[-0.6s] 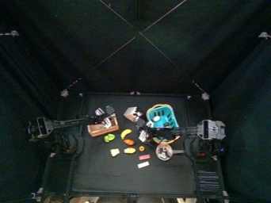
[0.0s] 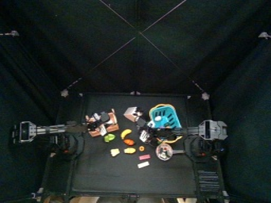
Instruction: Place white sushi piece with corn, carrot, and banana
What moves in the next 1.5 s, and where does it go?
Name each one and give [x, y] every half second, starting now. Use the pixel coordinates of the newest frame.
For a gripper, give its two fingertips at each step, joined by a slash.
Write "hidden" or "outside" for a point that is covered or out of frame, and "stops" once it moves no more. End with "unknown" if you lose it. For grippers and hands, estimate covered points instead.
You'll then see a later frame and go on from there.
left gripper: [108, 135]/[103, 124] [106, 145]/[103, 132] [109, 149]/[107, 136] [114, 152]/[112, 139]

